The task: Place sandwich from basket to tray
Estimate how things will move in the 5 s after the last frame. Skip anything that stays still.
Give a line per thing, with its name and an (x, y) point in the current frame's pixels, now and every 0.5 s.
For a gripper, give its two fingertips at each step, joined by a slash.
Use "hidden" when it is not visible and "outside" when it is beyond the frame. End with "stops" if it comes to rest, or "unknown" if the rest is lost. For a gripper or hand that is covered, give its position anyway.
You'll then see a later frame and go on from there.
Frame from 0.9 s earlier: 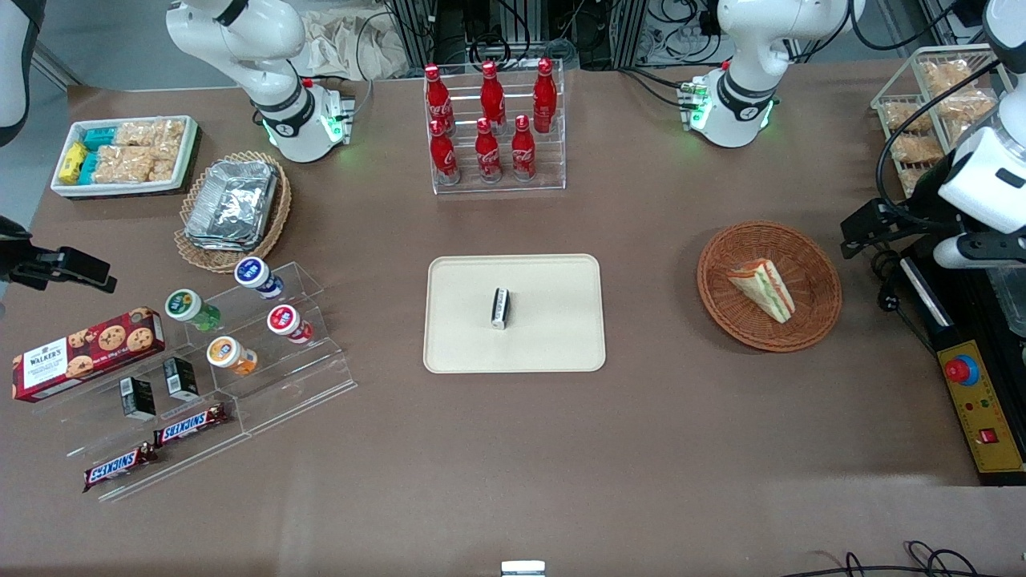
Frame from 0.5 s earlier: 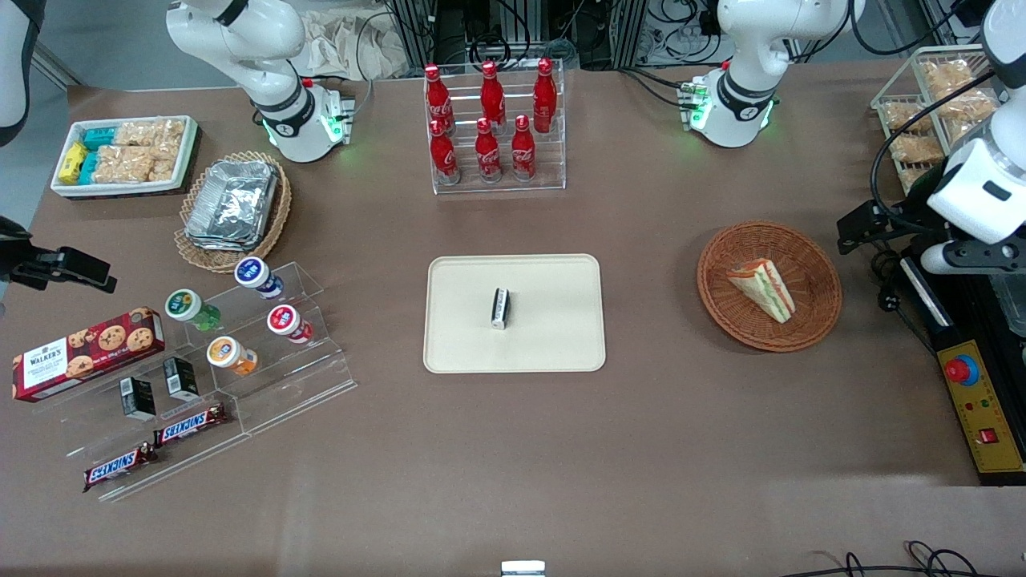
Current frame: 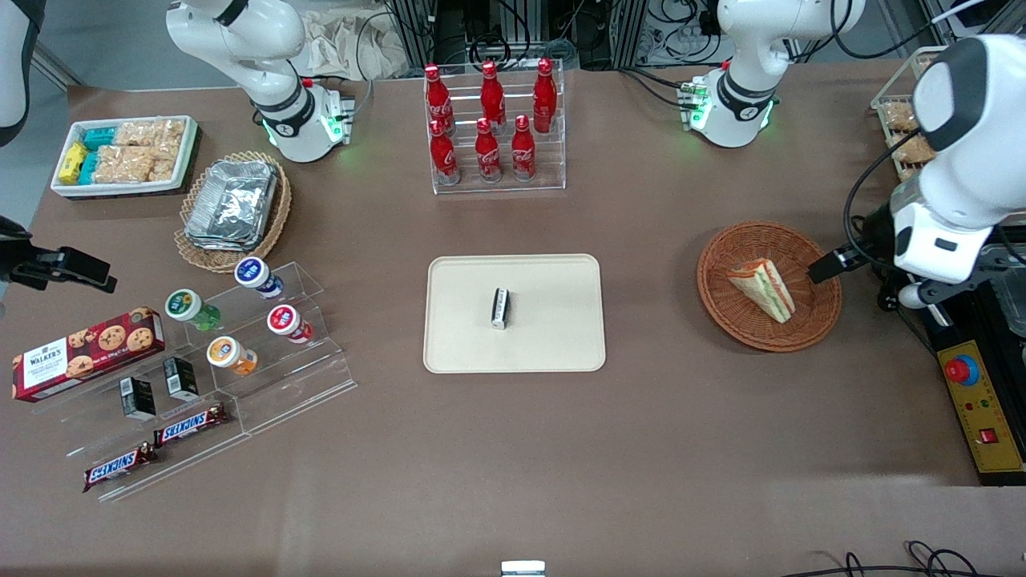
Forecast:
wrapped triangular sandwich: (765, 288) (765, 288) (765, 288) (765, 288) (782, 284) (832, 270) (789, 264) (687, 263) (618, 294) (587, 318) (580, 325)
gripper: (815, 281)/(862, 258) (783, 291)/(813, 260) (760, 291)/(785, 262) (753, 295)/(776, 269) (763, 291)/(772, 280) (817, 264)/(826, 258) (812, 234)/(824, 230) (682, 233)/(695, 231) (608, 266)/(619, 265) (576, 293)/(585, 293) (571, 302)/(582, 302)

